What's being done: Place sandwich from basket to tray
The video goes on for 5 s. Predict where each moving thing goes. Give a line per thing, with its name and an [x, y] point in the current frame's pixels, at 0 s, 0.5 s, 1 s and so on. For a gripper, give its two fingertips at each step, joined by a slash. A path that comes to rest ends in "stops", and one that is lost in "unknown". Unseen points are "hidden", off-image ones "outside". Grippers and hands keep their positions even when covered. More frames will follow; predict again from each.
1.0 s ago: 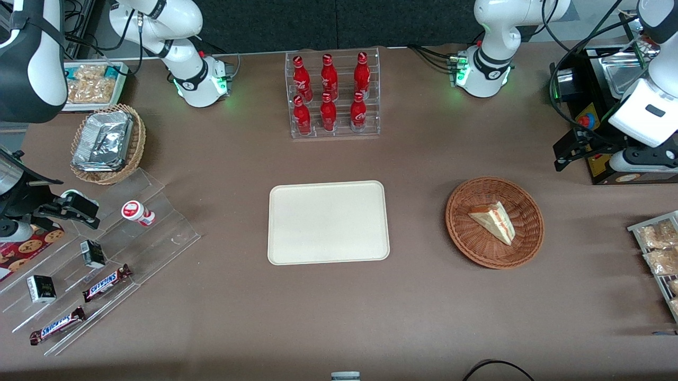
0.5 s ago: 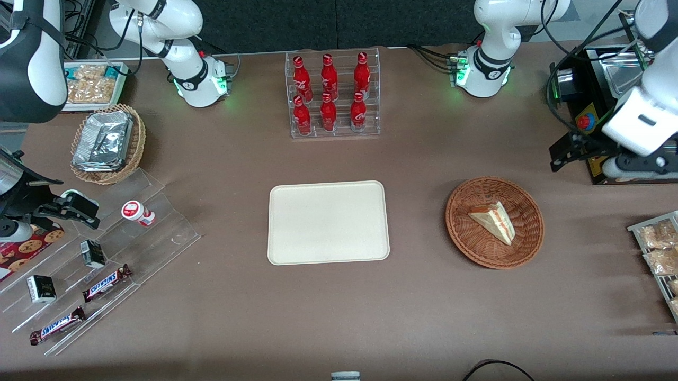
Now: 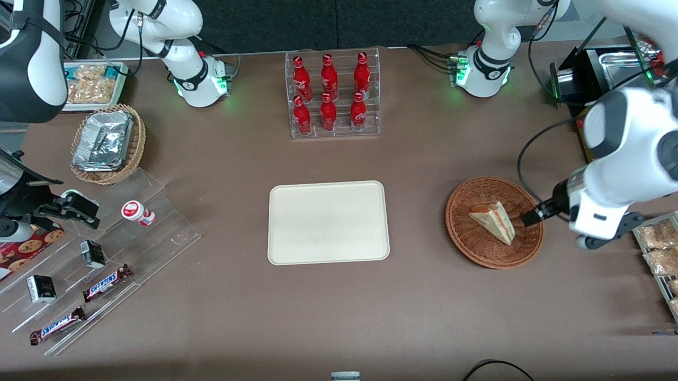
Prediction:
triangular sandwich: [494, 221] [494, 221] [494, 221] [491, 222] [486, 225] [470, 223] [413, 213] [362, 213] [338, 216] hidden hidden
gripper: [525, 218]/[555, 202] [502, 231]/[523, 210] [490, 230]/[508, 210] [485, 230]/[501, 211] [490, 229]/[496, 223] [470, 217]/[475, 214] [403, 197]/[410, 195] [354, 200]/[360, 200] [336, 207]/[341, 208] [331, 216]/[336, 216] [326, 219]/[339, 218]

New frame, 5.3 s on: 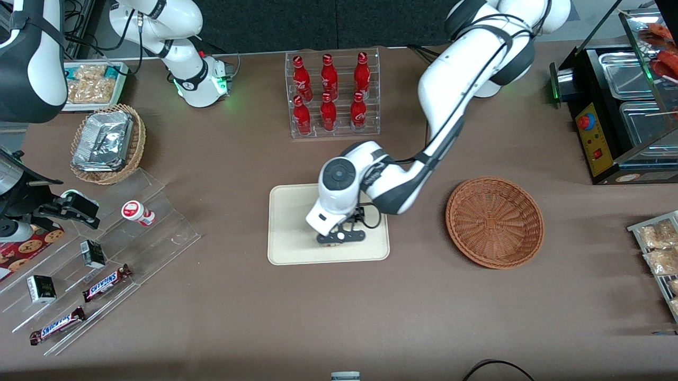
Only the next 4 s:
gripper: [325, 226]/[351, 223] [383, 223]/[418, 220] [478, 207]/[515, 207] [535, 173]/[576, 174] [556, 154]/[602, 155] [558, 150]/[606, 151] [552, 153]/[600, 154] [552, 153]/[599, 154] [565, 157]/[611, 155]

